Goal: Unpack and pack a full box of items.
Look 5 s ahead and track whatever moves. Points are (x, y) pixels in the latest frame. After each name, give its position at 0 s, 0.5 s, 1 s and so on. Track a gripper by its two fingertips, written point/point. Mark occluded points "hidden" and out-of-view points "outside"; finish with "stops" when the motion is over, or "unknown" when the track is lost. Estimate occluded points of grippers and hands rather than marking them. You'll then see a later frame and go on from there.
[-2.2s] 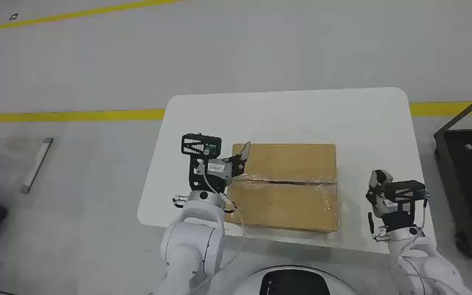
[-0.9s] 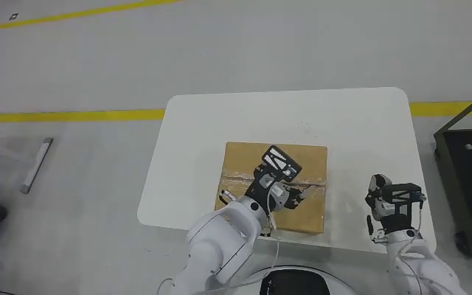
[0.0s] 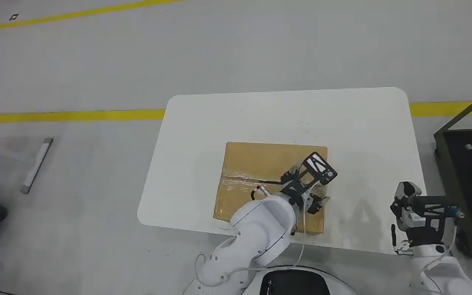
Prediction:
clear packing tape strip: (273, 182) (273, 182) (273, 182) (254, 181) (235, 180) (212, 173) (194, 167) (185, 165) (195, 172) (207, 179) (205, 181)
robot's left gripper: (293, 162)/(330, 202) (300, 171)/(321, 194) (308, 179)/(308, 180) (284, 167)/(285, 167) (237, 148)/(237, 149) (192, 137)/(192, 137) (153, 137)/(154, 137) (134, 143)/(134, 143) (99, 151)/(143, 151) (202, 136)/(247, 164) (260, 154)/(290, 195)
robot's right gripper: (400, 182)/(400, 182) (396, 183)/(397, 183) (393, 182)/(393, 182) (357, 170)/(357, 169) (320, 184)/(320, 184) (318, 183)/(318, 183) (318, 182)/(318, 182) (317, 182)/(318, 181) (320, 181)/(320, 181) (357, 171)/(357, 170) (383, 177)/(383, 177)

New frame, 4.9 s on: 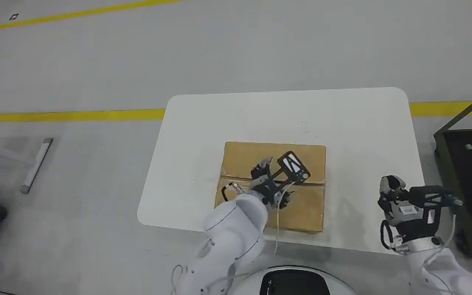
brown cardboard box: (271, 187) (270, 184) (267, 179) (268, 177) (269, 176) (276, 187) (280, 186) (280, 181) stops
robot's left gripper: (262, 155)/(295, 195) (253, 143)/(275, 181) (261, 155)/(270, 174) (261, 143)/(278, 183) (270, 149)/(277, 165) (290, 170)/(291, 171) (276, 112)/(296, 146) (265, 86)/(293, 125) (265, 86)/(294, 125) (221, 125)/(264, 155) (191, 139)/(239, 161)
robot's right gripper: (381, 177)/(382, 177) (386, 179)/(386, 179) (383, 180)/(384, 180) (383, 179)/(383, 179) (383, 179)/(384, 178) (390, 177)/(390, 177) (387, 176)/(387, 176) (388, 176)/(388, 176) (380, 176)/(380, 176) (364, 188)/(365, 188) (337, 199)/(346, 191)

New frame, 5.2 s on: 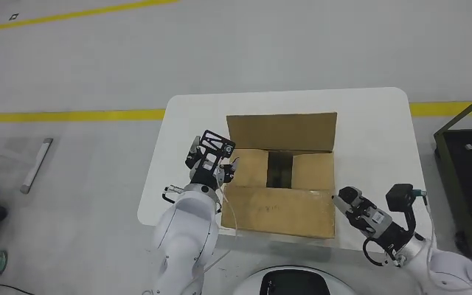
brown cardboard box: (280, 178) (279, 178) (277, 179) (279, 163) (280, 163) (281, 163) (284, 166) (286, 175) (287, 176) (280, 181) (274, 186)
round metal flange: hidden hidden hidden hidden hidden (291, 190) (292, 190) (292, 190) (290, 190) (285, 194) (280, 198)
robot's left gripper: (191, 139)/(239, 161) (191, 139)/(239, 161) (191, 139)/(239, 161) (193, 135)/(242, 158) (236, 139)/(273, 175) (266, 146)/(292, 192) (279, 159)/(304, 207) (281, 180)/(306, 229) (263, 168)/(297, 210) (257, 161)/(293, 199) (234, 160)/(269, 193)
robot's right gripper: (330, 199)/(340, 191) (320, 201)/(332, 193) (321, 197)/(321, 197) (339, 170)/(339, 170) (343, 182)/(343, 181) (349, 181)/(361, 170) (381, 172)/(412, 161) (354, 186)/(355, 186) (371, 176)/(371, 176) (337, 201)/(337, 201) (344, 200)/(344, 200)

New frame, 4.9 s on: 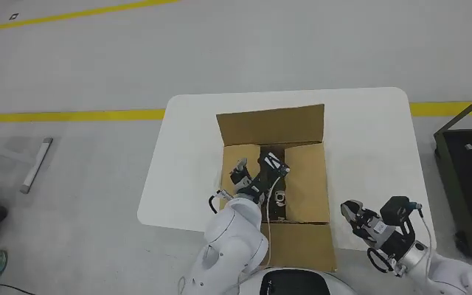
robot's left gripper: (236, 159)/(271, 192) (237, 165)/(266, 193) (235, 164)/(247, 174) (176, 144)/(218, 169) (168, 157)/(207, 178) (169, 141)/(215, 162) (263, 162)/(312, 189) (280, 177)/(324, 194) (280, 184)/(319, 190) (289, 190)/(323, 191) (307, 179)/(341, 182)
robot's right gripper: (339, 206)/(340, 205) (335, 186)/(336, 185) (314, 191)/(314, 191) (313, 190)/(313, 189) (314, 190)/(314, 190) (335, 169)/(335, 169) (378, 174)/(378, 174) (374, 186)/(375, 186) (358, 193)/(359, 193) (355, 192)/(356, 192) (356, 186)/(379, 182)

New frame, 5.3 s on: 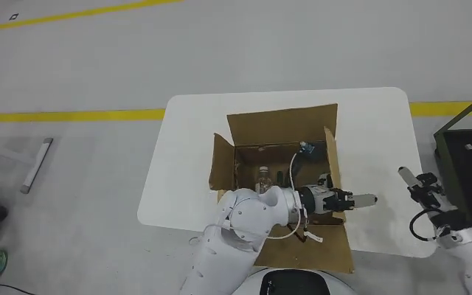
brown cardboard box: (285, 185) (288, 185) (289, 185) (289, 185) (289, 185) (289, 185) (288, 185) (287, 185) (287, 184) (289, 182) (302, 174)
clear plastic water bottle: (264, 194) (264, 194) (264, 194) (264, 194) (264, 194) (264, 194) (263, 194) (262, 193) (262, 192) (262, 188) (263, 169)
green-handled adjustable wrench: (281, 193) (281, 193) (281, 193) (281, 193) (281, 193) (281, 193) (280, 193) (280, 193) (280, 192) (282, 190) (292, 184)
round metal flange: hidden hidden hidden (291, 198) (291, 198) (291, 198) (290, 198) (289, 198) (289, 197) (291, 196) (301, 189)
robot's left gripper: (334, 182)/(379, 202) (350, 184)/(400, 216) (339, 184)/(387, 215) (298, 166)/(345, 187) (248, 171)/(290, 187) (245, 174)/(287, 189) (241, 180)/(280, 192) (238, 182)/(276, 194) (240, 182)/(271, 191) (249, 182)/(269, 188) (261, 164)/(284, 172)
robot's right gripper: (400, 169)/(420, 177) (429, 169)/(439, 177) (409, 172)/(414, 177) (410, 170)/(417, 174) (400, 170)/(408, 174) (393, 175)/(409, 180) (395, 175)/(410, 179) (384, 180)/(393, 177) (362, 178)/(367, 179) (367, 174)/(368, 174) (384, 166)/(384, 166)

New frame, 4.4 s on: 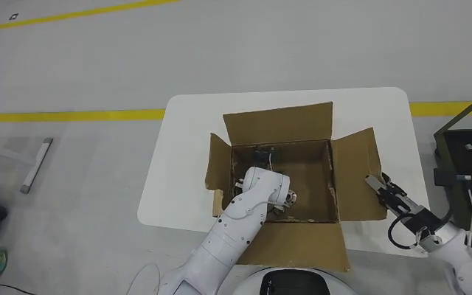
brown cardboard box: (286, 184) (299, 175) (308, 170) stops
clear plastic water bottle: (262, 192) (263, 172) (244, 151) (204, 148) (198, 176) (216, 191) (222, 196) stops
green-handled adjustable wrench: (280, 192) (290, 185) (296, 181) stops
round metal flange: (289, 197) (299, 190) (306, 186) (308, 185) (308, 185) (308, 185) (308, 185) (308, 185) (308, 185) (308, 185) hidden
robot's left gripper: (247, 184)/(266, 190) (261, 167)/(283, 175) (235, 137)/(262, 143) (176, 132)/(204, 131) (185, 171)/(208, 172) (201, 184)/(222, 186) (200, 186)/(236, 189) (189, 178)/(232, 178) stops
robot's right gripper: (365, 176)/(365, 176) (380, 167)/(380, 167) (393, 164)/(394, 165) (396, 166)/(410, 171) (416, 165)/(435, 170) (428, 163)/(445, 167) (414, 161)/(437, 149) (330, 166)/(356, 153) (331, 156)/(332, 156) (309, 152)/(309, 152) (304, 158)/(304, 158)

